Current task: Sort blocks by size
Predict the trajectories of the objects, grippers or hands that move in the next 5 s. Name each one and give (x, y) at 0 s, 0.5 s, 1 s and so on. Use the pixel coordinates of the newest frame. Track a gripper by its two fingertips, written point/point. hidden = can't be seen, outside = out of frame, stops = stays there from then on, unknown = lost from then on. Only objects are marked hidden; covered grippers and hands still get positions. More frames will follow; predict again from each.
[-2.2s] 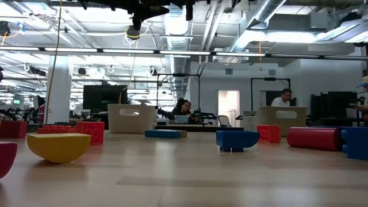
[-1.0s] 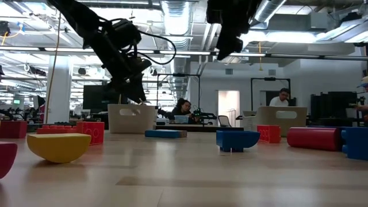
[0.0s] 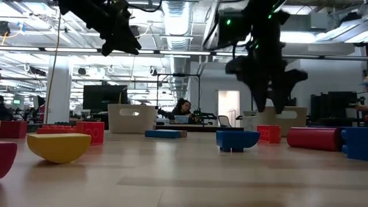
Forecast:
small red toy brick: (269, 134) (268, 134) (246, 116) (186, 48) (181, 19) (179, 16) (177, 13) (159, 48) (135, 94) (133, 112) hidden
robot's left gripper: (138, 54)/(141, 49) (131, 60)/(133, 56) (133, 58)/(134, 54) (160, 59)/(162, 52) (177, 38)/(180, 25) (182, 26)/(184, 11) (182, 23)/(183, 18) (158, 65)/(160, 61) (130, 99)/(134, 97) (136, 88)/(140, 82) (157, 91)/(152, 84)
robot's right gripper: (261, 112)/(278, 114) (258, 134)/(274, 134) (233, 125)/(239, 127) (178, 31)/(180, 38) (177, 9)/(178, 16) outside/(175, 8) (174, 2)/(175, 12) (196, 25)/(198, 39) (230, 53)/(232, 66) (228, 53)/(233, 66) (222, 49)/(225, 62)

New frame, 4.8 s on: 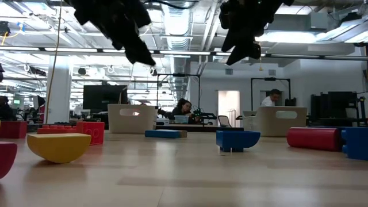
flat blue plank: (163, 134) (163, 134) (164, 134) (163, 134) (164, 128) (164, 111) (141, 102) (130, 114) stops
plain wooden plank: (171, 133) (171, 133) (171, 133) (171, 133) (171, 133) (171, 133) (171, 133) (171, 133) (171, 133) (170, 132) (163, 131)
robot's left gripper: (154, 68)/(150, 60) (162, 111)/(160, 107) (161, 118)/(159, 117) (155, 135)/(152, 135) (154, 134)/(153, 135) (164, 103)/(164, 102) (131, 103)/(134, 103) (155, 84)/(157, 80) (177, 111)/(177, 109) (176, 130)/(174, 130) (171, 133)/(168, 134)
robot's right gripper: (223, 50)/(228, 63) (229, 54)/(231, 65) (230, 53)/(230, 65) (221, 43)/(224, 57) (217, 41)/(220, 55) (219, 46)/(221, 58) (208, 37)/(211, 50) (206, 33)/(210, 47) (233, 49)/(235, 60) (247, 41)/(248, 54) (242, 39)/(244, 52)

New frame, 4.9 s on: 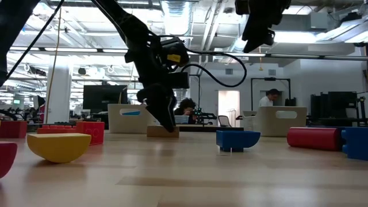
dark blue rectangular block: hidden hidden hidden hidden hidden hidden (317, 137) (317, 137) (261, 66) (212, 16) (198, 2)
red cylinder: (315, 139) (315, 139) (315, 139) (315, 139) (315, 139) (309, 139) (303, 139) (274, 140) (262, 140) stops
robot's left gripper: (173, 131)/(170, 132) (168, 129)/(168, 130) (148, 96)/(150, 96) (142, 95)/(150, 91) (157, 81)/(163, 78) (159, 51)/(165, 49) (134, 20)/(138, 14) (121, 25)/(123, 19) (122, 39)/(122, 32) (164, 15)/outside (171, 9)/outside
robot's right gripper: (243, 40)/(245, 52) (242, 40)/(244, 52) (239, 38)/(241, 49) (256, 47)/(258, 59) (320, 96)/(324, 104) (340, 121)/(342, 122) (342, 143)/(349, 140) (336, 152)/(343, 149) (271, 78)/(275, 82) (192, 6)/(195, 17) outside/(184, 7)

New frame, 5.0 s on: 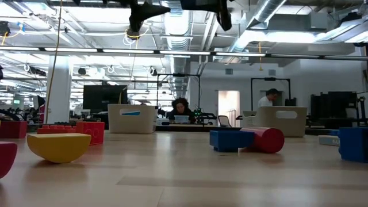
dark blue rectangular block: (198, 2) (187, 0) (164, 37) (141, 73) (122, 103) (123, 108) (125, 112) stops
curved blue toy brick: (231, 140) (231, 140) (231, 140) (231, 140) (231, 140) (231, 140) (231, 140) (231, 140) (230, 140) (231, 125) (241, 104)
red cylinder: (261, 140) (261, 140) (261, 140) (261, 140) (261, 140) (261, 140) (261, 140) (261, 140) (261, 140) (268, 140) (282, 140)
robot's left gripper: (171, 9)/outside (191, 0)/outside outside (155, 61)/(158, 59) (132, 89)/(136, 87) (131, 80)/(138, 75) (129, 63)/(135, 54) (115, 61)/(121, 52) (114, 59)/(120, 50) (114, 60)/(120, 51) (111, 61)/(118, 51)
robot's right gripper: outside/(184, 7) outside/(182, 4) outside/(182, 5) (205, 15)/(212, 35) (201, 21)/(210, 43) (228, 13)/(228, 39) (238, 89)/(231, 99) (232, 125)/(223, 125) (237, 144)/(225, 140) (233, 142)/(227, 141) (246, 98)/(248, 96)

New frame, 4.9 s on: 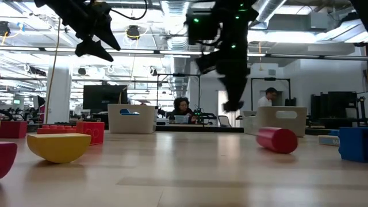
curved blue toy brick: (233, 105) (271, 101) hidden hidden hidden hidden hidden hidden hidden hidden hidden
red cylinder: (277, 140) (302, 141) (318, 141) (331, 141) (338, 141) stops
small blue block: hidden hidden hidden hidden hidden hidden (327, 106) (287, 76) (223, 26) (197, 13) (182, 9)
robot's left gripper: (113, 60)/(119, 51) (112, 60)/(119, 50) (112, 60)/(120, 50) (114, 59)/(121, 48) (112, 60)/(119, 49) (112, 60)/(119, 50) (109, 62)/(116, 51) (110, 61)/(118, 51) (138, 41)/(140, 25) (170, 23)/(169, 3) (174, 13)/outside
robot's right gripper: (235, 109)/(237, 108) (274, 90)/(281, 88) (284, 87)/(288, 88) (355, 93)/(336, 98) outside/(353, 117) outside/(357, 134) (353, 117)/(341, 117) (275, 68)/(276, 71) (219, 15)/(220, 22) outside outside

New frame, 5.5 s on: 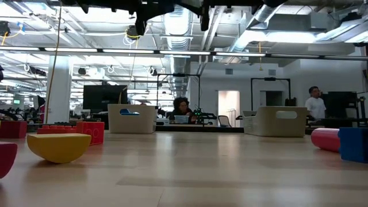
red cylinder: (340, 141) (341, 141) (341, 141) (341, 141) (341, 141) (340, 141) (341, 141) (319, 139) (314, 138) stops
small blue block: (167, 5) (148, 60) (136, 95) (131, 112) hidden hidden hidden hidden hidden hidden hidden
blue studded toy brick: (356, 144) (356, 144) (356, 144) (356, 144) (356, 144) (356, 144) (351, 134) (230, 48) (193, 14) (184, 0) (180, 2)
robot's left gripper: (174, 10)/(175, 4) (139, 72)/(142, 70) (127, 107)/(132, 106) (119, 103)/(128, 102) (124, 75)/(133, 70) (114, 62)/(122, 56) (114, 61)/(121, 54) (142, 45)/(146, 35) (173, 30)/(176, 15) (189, 9)/outside (187, 15)/(189, 10)
robot's right gripper: outside (200, 1)/(204, 21) (244, 22)/(247, 44) outside/(334, 47) outside/(354, 112) outside/(333, 126) outside/(353, 152) (205, 44)/(206, 49) outside outside outside/(177, 1)

